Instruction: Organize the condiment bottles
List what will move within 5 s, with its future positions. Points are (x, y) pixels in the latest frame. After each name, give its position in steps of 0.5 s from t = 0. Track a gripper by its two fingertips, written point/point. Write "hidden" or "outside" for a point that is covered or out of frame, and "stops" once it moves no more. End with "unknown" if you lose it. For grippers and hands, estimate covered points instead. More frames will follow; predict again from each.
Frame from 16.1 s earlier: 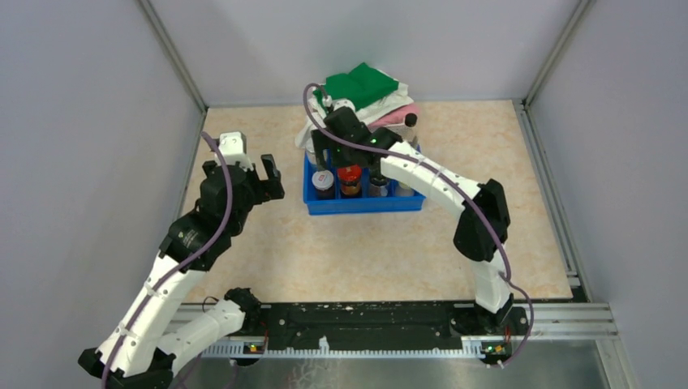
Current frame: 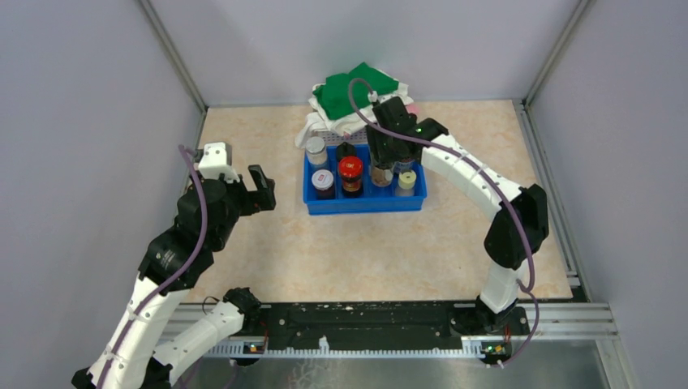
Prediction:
robot's left gripper: (236, 184)/(273, 181) (239, 182)/(275, 179) (248, 181)/(284, 180) (269, 182)/(303, 185) (283, 216)/(313, 221) (286, 215)/(316, 216) (288, 200)/(314, 199) (291, 199)/(314, 198) (295, 198)/(315, 197) (300, 199)/(312, 198) (300, 202)/(309, 201)
robot's right gripper: (376, 158)/(394, 154) (375, 172)/(392, 167) (370, 168)/(395, 162) (395, 158)/(424, 150) (427, 203)/(457, 197) (427, 206)/(456, 204) (427, 190)/(447, 190) (420, 191)/(435, 190) (417, 187)/(430, 187) (419, 191)/(427, 191) (424, 194)/(427, 194)

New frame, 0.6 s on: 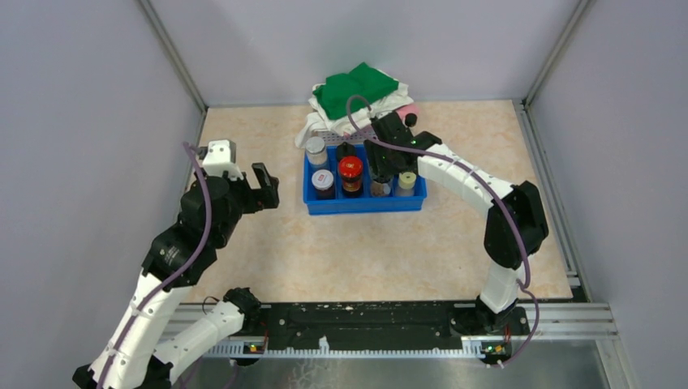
robot's left gripper: (241, 182)/(277, 179) (255, 180)/(291, 179) (272, 186)/(306, 190) (285, 216)/(314, 220) (285, 211)/(315, 211) (289, 199)/(313, 198) (292, 198)/(315, 198) (295, 200)/(314, 199) (301, 199)/(311, 198) (298, 208)/(308, 207) (293, 215)/(310, 214)
robot's right gripper: (374, 172)/(392, 168) (372, 164)/(398, 158) (407, 169)/(437, 161) (428, 210)/(457, 205) (430, 201)/(457, 201) (423, 188)/(442, 187) (419, 191)/(434, 190) (418, 186)/(429, 187) (421, 191)/(426, 191) (424, 196)/(428, 196) (424, 201)/(427, 201)

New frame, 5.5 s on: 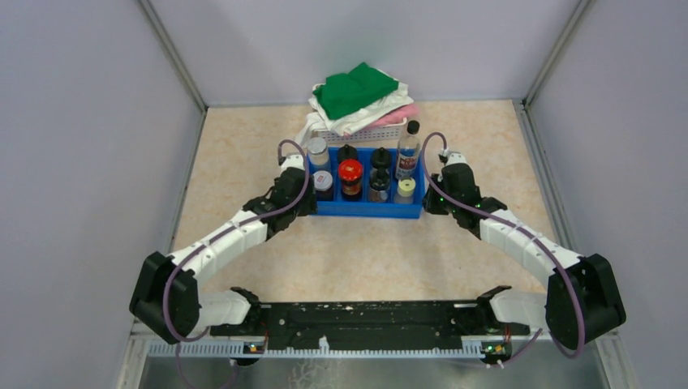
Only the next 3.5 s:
robot's left gripper: (296, 203)/(313, 201) (297, 201)/(313, 200) (292, 197)/(314, 196) (291, 190)/(315, 189) (289, 189)/(309, 187) (303, 187)/(306, 187) (304, 192)/(306, 192) (304, 201)/(306, 200)

